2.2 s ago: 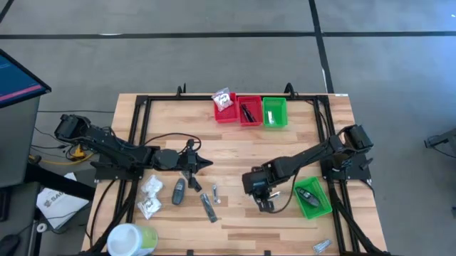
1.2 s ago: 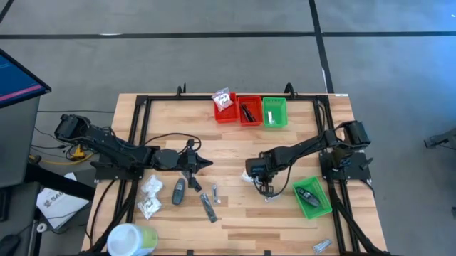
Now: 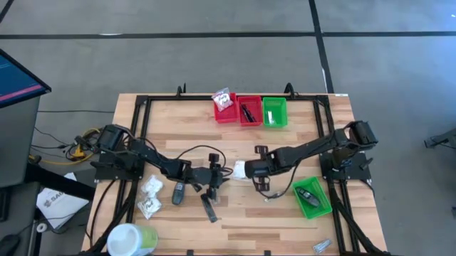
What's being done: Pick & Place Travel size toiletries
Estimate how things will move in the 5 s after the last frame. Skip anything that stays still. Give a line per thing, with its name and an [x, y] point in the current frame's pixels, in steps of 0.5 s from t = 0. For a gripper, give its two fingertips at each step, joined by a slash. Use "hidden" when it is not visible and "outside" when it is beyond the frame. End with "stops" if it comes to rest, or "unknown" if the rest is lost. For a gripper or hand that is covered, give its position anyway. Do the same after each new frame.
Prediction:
robot's left gripper: [230, 172]/[229, 178] [230, 174]/[229, 181] [230, 171]/[229, 177] [233, 173]/[232, 180] [238, 175]/[237, 180] [238, 177]/[238, 179] [232, 173]/[232, 173] [230, 180]/[229, 184] [234, 178]/[232, 188] [232, 177]/[231, 182] [231, 179]/[231, 179]
robot's right gripper: [253, 170]/[253, 170] [249, 171]/[249, 171] [251, 171]/[251, 171] [249, 173]/[249, 173] stops

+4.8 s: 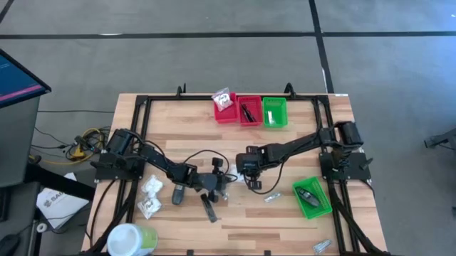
white toiletry packet: [237, 174] [238, 174] [236, 172] [226, 152] [222, 159] [220, 168] [218, 174] [219, 173] [221, 168] [221, 166] [221, 163]
robot's left gripper: [231, 179]/[231, 179] [232, 179]/[232, 179] [227, 176]/[227, 176] [218, 155]/[218, 155] [212, 163]/[212, 163] [211, 167]/[211, 167] [208, 175]/[208, 175] [208, 174]/[208, 174] [211, 170]/[211, 170] stops
robot's right gripper: [246, 172]/[246, 172] [245, 168]/[245, 168] [242, 161]/[242, 161] [241, 143]/[242, 142] [237, 159]/[238, 148] [238, 160]/[239, 148] [236, 166]/[235, 156] [232, 168]/[231, 156] [231, 175]/[229, 161] [227, 172]/[226, 159] [225, 162]/[225, 161]

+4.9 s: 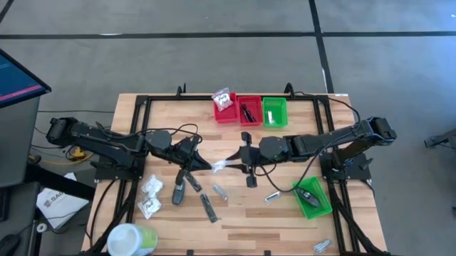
white toiletry packet: [221, 166] [220, 151] [225, 117] [222, 100] [220, 98] [222, 99] stops
robot's left gripper: [212, 168]/[212, 168] [213, 152]/[213, 157] [206, 137]/[209, 146] stops
robot's right gripper: [226, 165]/[225, 161] [224, 149]/[224, 149] [226, 119]/[226, 119] [224, 98]/[224, 98] [225, 97]/[225, 97] [225, 97]/[225, 97] [222, 99]/[222, 99] [221, 95]/[221, 95] [228, 99]/[228, 99] [226, 97]/[226, 96] [222, 94]/[222, 94]

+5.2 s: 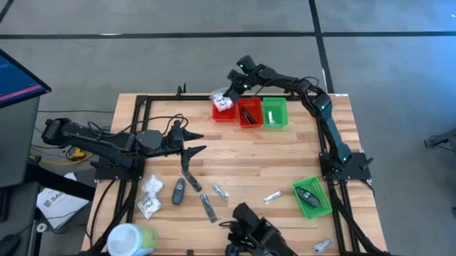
small wrapped silver tube: [221, 192] [221, 192] [221, 192] [221, 192] [221, 192] [221, 192] [221, 192] [221, 190] [223, 179] [221, 167] [210, 167]
robot's left gripper: [204, 136]/[207, 146] [204, 136]/[207, 146] [204, 136]/[207, 146] [205, 143]/[207, 153] [206, 169]/[205, 179] [215, 187]/[212, 196] [220, 186]/[217, 195] [219, 188]/[217, 191] [221, 179]/[221, 181] [218, 165]/[218, 167] [200, 167]/[199, 170]
robot's right gripper: [224, 96]/[224, 95] [227, 97]/[229, 92] [229, 101]/[230, 94] [240, 142]/[238, 134] [249, 181]/[248, 171] [248, 203]/[247, 190] [246, 200]/[246, 187] [241, 186]/[244, 173] [239, 183]/[242, 170] [249, 176]/[249, 159] [224, 167]/[226, 150]

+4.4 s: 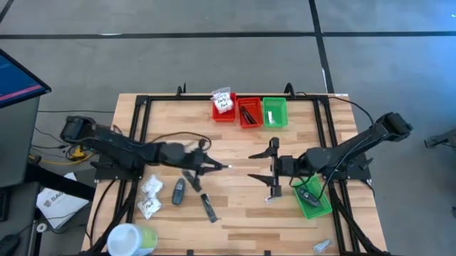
small wrapped silver tube: [224, 166] [212, 167] [200, 168] [201, 166] [202, 166] [208, 161] [223, 147] [244, 128] [264, 109] [270, 110] [272, 114]
robot's left gripper: [222, 167]/[222, 169] [201, 165]/[200, 167] [198, 169]/[198, 171] [204, 165]/[203, 167] [203, 164]/[203, 167] [206, 158]/[204, 167] [207, 151]/[206, 166] stops
robot's right gripper: [248, 175]/[248, 159] [233, 167]/[235, 149] [203, 174]/[206, 157] [199, 172]/[201, 156] [199, 168]/[200, 161] [202, 162]/[203, 159] [225, 141]/[226, 139] [253, 101]/[255, 100] [267, 99]/[268, 98] [270, 108]/[272, 107] [271, 112]/[273, 111]

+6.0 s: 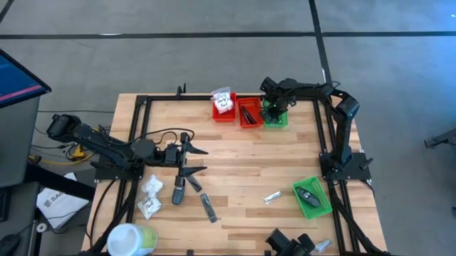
wrapped black comb: [192, 181] [192, 181] [192, 181] [192, 181] [192, 181] [206, 178] [212, 174] [221, 173] stops
robot's left gripper: [209, 154]/[207, 167] [209, 154]/[207, 167] [209, 160]/[209, 167] [201, 169]/[201, 169] [196, 181]/[196, 181] [210, 179]/[210, 179] [211, 179]/[211, 179] [221, 176]/[221, 176] [223, 169]/[223, 169] [211, 163]/[211, 163] [214, 165]/[214, 165]
robot's right gripper: [273, 117]/[276, 116] [265, 113]/[272, 107] [256, 122]/[262, 114] [244, 141]/[249, 130] [238, 184]/[237, 170] [233, 180]/[234, 167] [232, 180]/[233, 168] [231, 177]/[233, 165] [233, 176]/[235, 164] [234, 173]/[237, 161] [234, 167]/[236, 156]

